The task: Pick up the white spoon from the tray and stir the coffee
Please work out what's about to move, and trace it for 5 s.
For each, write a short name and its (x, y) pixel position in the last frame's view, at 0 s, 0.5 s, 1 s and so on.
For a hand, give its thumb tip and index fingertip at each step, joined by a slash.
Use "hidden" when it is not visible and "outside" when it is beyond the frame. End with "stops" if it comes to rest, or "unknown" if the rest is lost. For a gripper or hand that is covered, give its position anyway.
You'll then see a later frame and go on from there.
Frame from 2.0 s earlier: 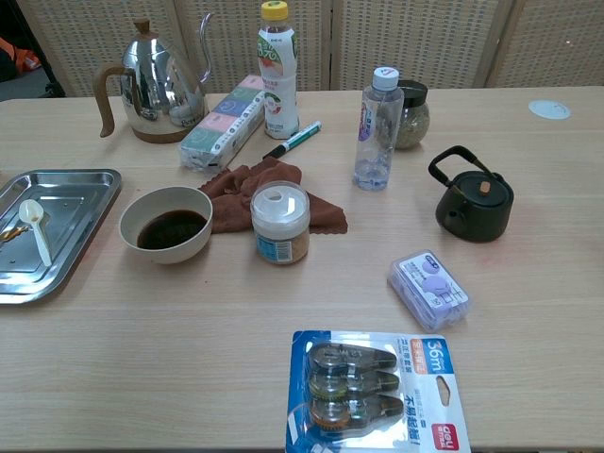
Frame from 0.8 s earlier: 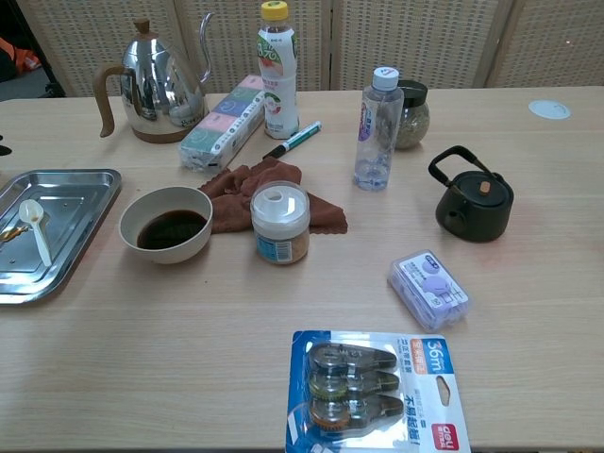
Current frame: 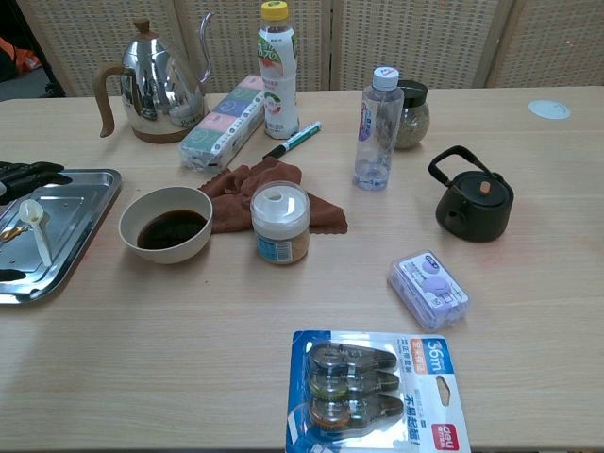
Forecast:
black five-fingered robot hand: (24, 276)/(70, 180) (28, 272)/(75, 178) (57, 271)/(99, 179) (79, 259)/(116, 169) (75, 249)/(108, 166) (45, 233)/(68, 180) (44, 213)/(53, 181) (52, 212)/(56, 190) (65, 214)/(68, 198) (71, 217)/(75, 203) (73, 216)/(76, 207)

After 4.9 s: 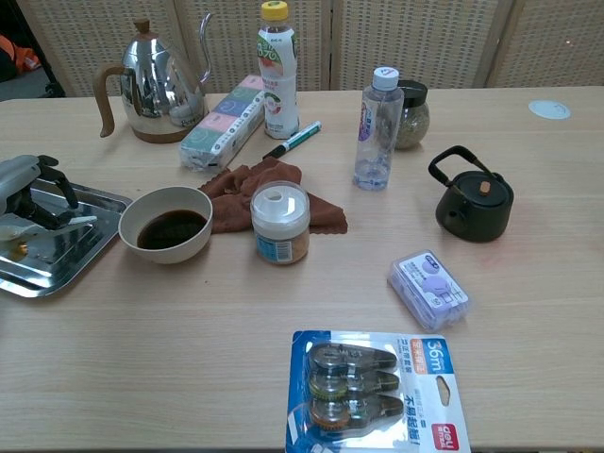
white plastic spoon: (43, 226) (43, 226) (43, 226) (44, 225) (42, 223) (44, 197) (66, 154) (104, 134) (152, 170) (167, 177) (181, 192)
black five-fingered robot hand: (73, 214)/(75, 206) (75, 222)/(79, 211) (80, 220)/(84, 209) (83, 225)/(87, 216) (78, 225)/(83, 215) (82, 194)/(86, 185) (93, 139)/(93, 128) (111, 102)/(102, 91) (158, 126)/(147, 122) (164, 151)/(165, 138) (181, 164)/(184, 152)

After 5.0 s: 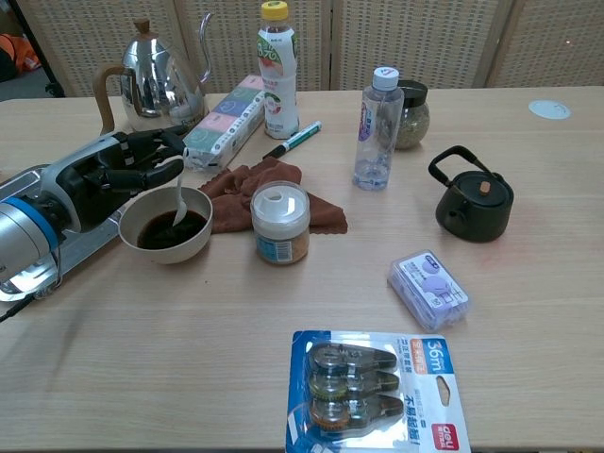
white plastic spoon: (181, 192) (198, 199) (187, 206) (174, 198) (185, 195) (183, 205) (180, 208) (186, 203) (208, 204) (195, 209) (180, 199)
black five-fingered robot hand: (181, 164)/(184, 152) (200, 175)/(204, 161) (187, 179)/(190, 166) (173, 173)/(176, 160) (187, 169)/(189, 156) (182, 180)/(185, 166) (178, 185)/(181, 171) (185, 180)/(188, 166) (211, 181)/(214, 168) (194, 186)/(198, 173) (180, 176)/(183, 162)

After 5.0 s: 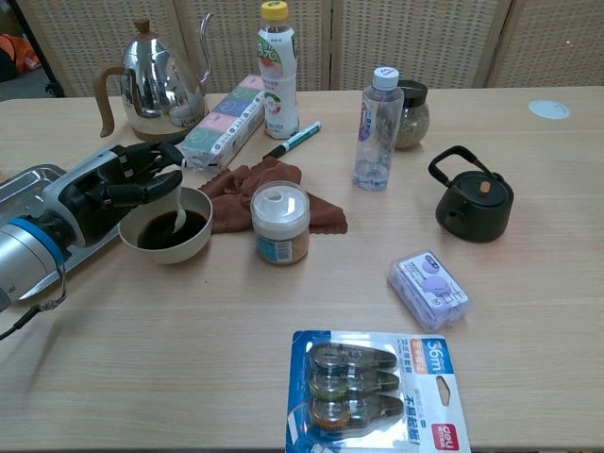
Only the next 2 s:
white plastic spoon: (180, 199) (201, 205) (201, 209) stops
black five-fingered robot hand: (180, 176)/(183, 162) (202, 183)/(205, 169) (210, 199)/(205, 162) (159, 192)/(153, 123) (106, 178)/(103, 89)

